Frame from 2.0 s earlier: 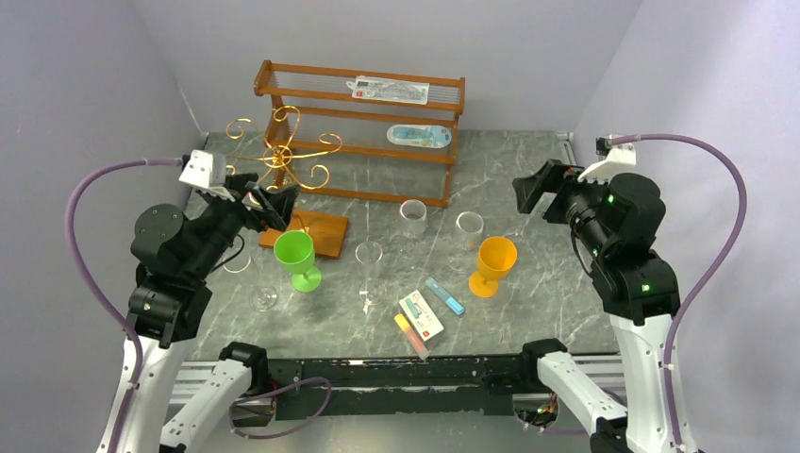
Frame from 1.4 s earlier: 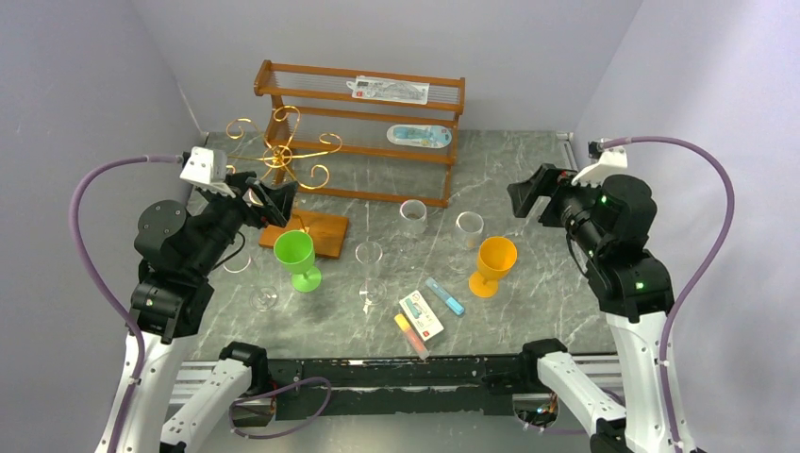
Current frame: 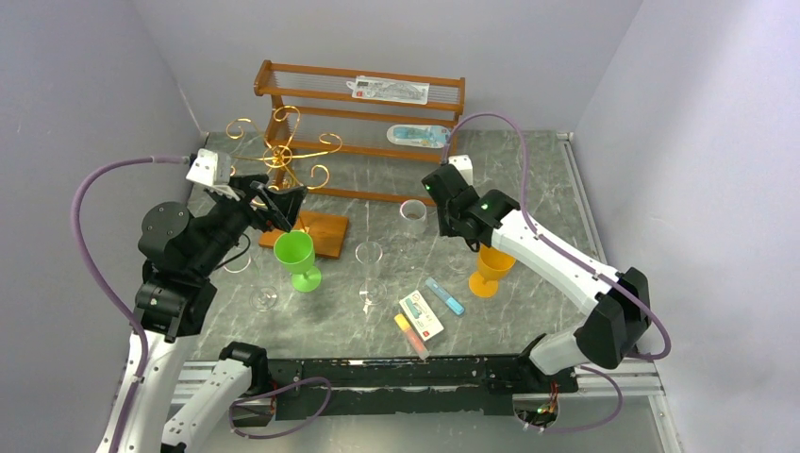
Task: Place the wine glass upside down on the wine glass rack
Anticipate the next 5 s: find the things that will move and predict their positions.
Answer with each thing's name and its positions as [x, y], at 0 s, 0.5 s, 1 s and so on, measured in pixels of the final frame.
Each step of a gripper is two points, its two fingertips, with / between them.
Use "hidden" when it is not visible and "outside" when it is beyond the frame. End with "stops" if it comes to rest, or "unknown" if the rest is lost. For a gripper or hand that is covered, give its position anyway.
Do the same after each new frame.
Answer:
clear wine glass: hidden hidden [486, 181] [474, 130] [453, 112] [431, 109] [429, 102] [428, 104] [426, 104] [348, 50] [261, 66]
robot's left gripper: [270, 176]/[307, 186] [271, 176]/[307, 186] [291, 171]/[316, 172] [359, 171]/[364, 165] [406, 153]/[409, 139] [421, 150]/[416, 128] [421, 124]/[415, 108] [423, 102]/[419, 96] [422, 101]/[421, 100] [343, 29]/[344, 28] [246, 35]/[248, 34]
robot's right gripper: [450, 224]/[460, 222] [454, 222]/[454, 222] [482, 171]/[482, 171] [483, 141]/[483, 141] [468, 128]/[468, 128] [445, 127]/[445, 127] [451, 128]/[451, 128] [452, 131]/[452, 131] [453, 133]/[456, 129] [456, 142]/[477, 129] [443, 145]/[466, 132]

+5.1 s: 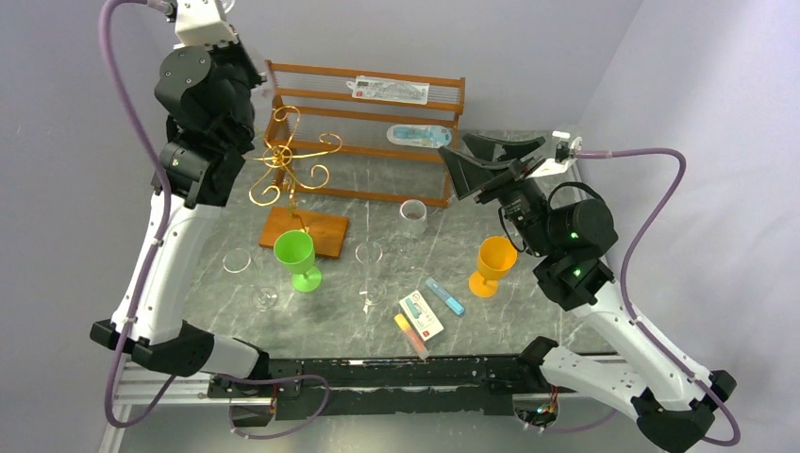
clear wine glass: [251, 69] hidden [184, 169] [204, 158] [225, 164] [237, 166] [241, 170] [243, 173] [237, 172] [230, 172] [226, 174]
robot's left gripper: [237, 39]/[238, 39] [144, 116]/[146, 115] [182, 156]/[183, 156] [217, 152]/[218, 152] [240, 159]/[241, 160] [250, 161]/[251, 161] [260, 167]/[261, 167] [257, 164]/[257, 165] [246, 163]/[247, 164] [241, 164]/[242, 164] [234, 168]/[235, 169]
robot's right gripper: [442, 145]/[465, 132] [435, 148]/[457, 136] [429, 165]/[450, 153] [424, 170]/[445, 158] [419, 173]/[440, 161] [417, 174]/[437, 162] [417, 176]/[436, 164] [418, 179]/[437, 166] stops

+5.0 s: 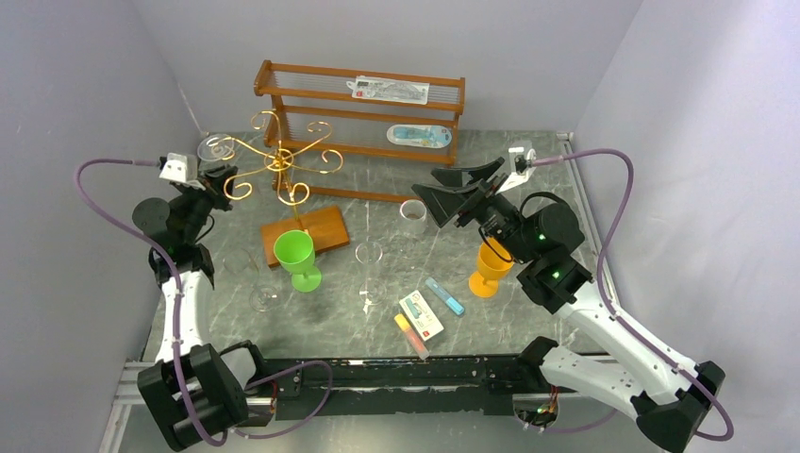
clear wine glass: [412, 220] [412, 220] [412, 220] [412, 220] [412, 220] hidden hidden hidden [417, 204] [448, 162] [469, 139]
robot's left gripper: [233, 168]/[235, 168] [231, 172]/[245, 176] [214, 181]/[239, 183] [198, 212]/[225, 205] [164, 215]/[194, 198] [169, 169]/[217, 163] [262, 147]/[295, 164] [297, 143]/[316, 162] [316, 128]/[328, 137] [377, 136]/[385, 134] [431, 146]/[437, 134]
robot's right gripper: [415, 182]/[433, 168] [408, 184]/[426, 170] [405, 186]/[422, 174] [402, 191]/[419, 181] [399, 207]/[422, 204] [396, 223]/[421, 219] [393, 217]/[409, 214] [401, 218]/[401, 218] [416, 198]/[416, 198] [468, 165]/[468, 165] [494, 154]/[494, 154]

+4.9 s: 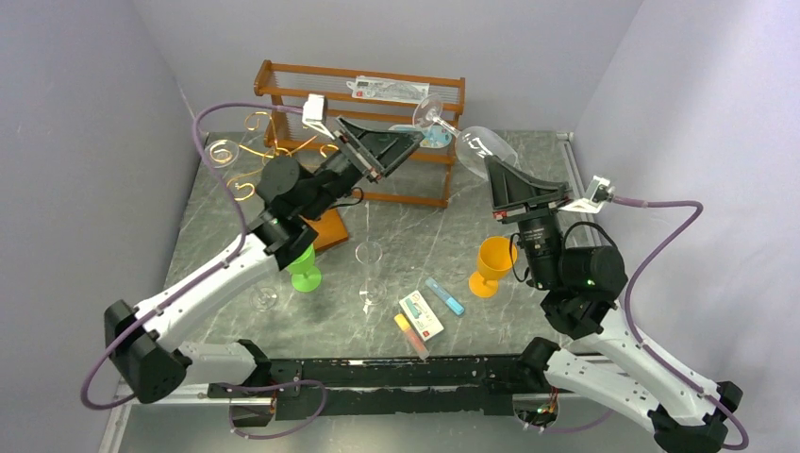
clear wine glass: [470, 140] [466, 137] [453, 132] [430, 129] [419, 154] [416, 200] [415, 227] [414, 231] [415, 231] [417, 213] [391, 187]
robot's left gripper: [420, 146]/[425, 138] [445, 124]/[448, 111] [436, 107]/[436, 104] [414, 99]/[414, 98] [400, 96]/[401, 96] [430, 176]/[430, 177] [434, 211]/[434, 213] [434, 217]/[434, 218] [435, 210]/[435, 225] [389, 169]/[408, 206] [250, 152]/[291, 176]
robot's right gripper: [490, 155]/[490, 155] [489, 155]/[489, 155] [479, 159]/[479, 159] [458, 170]/[459, 169] [443, 186]/[460, 172] [422, 204]/[442, 175] [404, 221]/[409, 206] [404, 216]/[404, 216] [409, 215]/[409, 215] [421, 193]/[421, 193] [389, 166]/[389, 166]

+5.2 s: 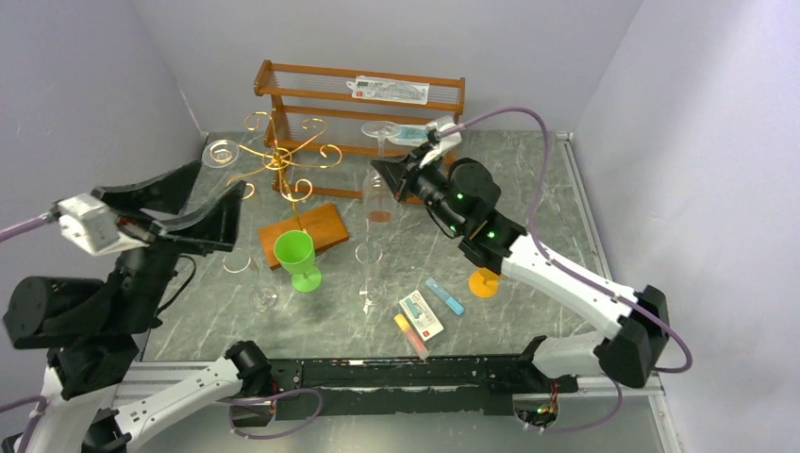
clear wine glass: [380, 179] [374, 168] [353, 166] [346, 171] [343, 171] [344, 168] [336, 168] [333, 178] [332, 188] [341, 184] [345, 179]
robot's left gripper: [206, 159]/[247, 177] [195, 165]/[237, 180] [212, 161]/[254, 177] [224, 164]/[262, 181] [226, 165]/[264, 182] [230, 166]/[268, 183] [234, 166]/[272, 183] [236, 167]/[274, 183] [246, 166]/[283, 183] stops
robot's right gripper: [378, 158]/[378, 158] [368, 153]/[368, 152] [344, 153]/[345, 152] [335, 162]/[336, 162] [330, 156]/[330, 156] [334, 154]/[335, 154] [325, 158]/[325, 157] [322, 173]/[322, 172] [325, 179]/[325, 178] [335, 173]/[336, 172] [337, 166]/[338, 165]

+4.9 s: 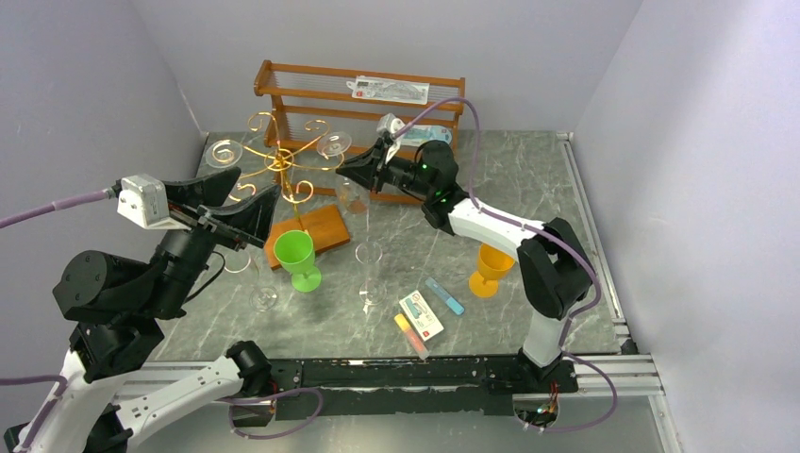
clear champagne flute: [370, 270] [370, 270] [370, 270] [370, 270] [372, 268] [399, 240] [425, 213] [453, 185] [441, 173] [425, 165] [416, 160]
robot's left gripper: [245, 167]/[283, 183] [245, 168]/[284, 184] [252, 171]/[290, 187] [260, 180]/[301, 195] [272, 181]/[312, 197] [287, 181]/[328, 197] [321, 185]/[354, 196] [362, 182]/[389, 185] [383, 158]/[389, 149] [383, 137]/[381, 125] [373, 123]/[371, 119]
robot's right gripper: [339, 166]/[339, 166] [333, 170]/[337, 163] [351, 187]/[359, 173] [364, 234]/[381, 224] [370, 254]/[383, 248] [382, 251]/[382, 251] [420, 220]/[420, 219] [485, 193]/[486, 193] [485, 173]/[486, 173] [470, 180]/[470, 179] [455, 178]/[455, 177]

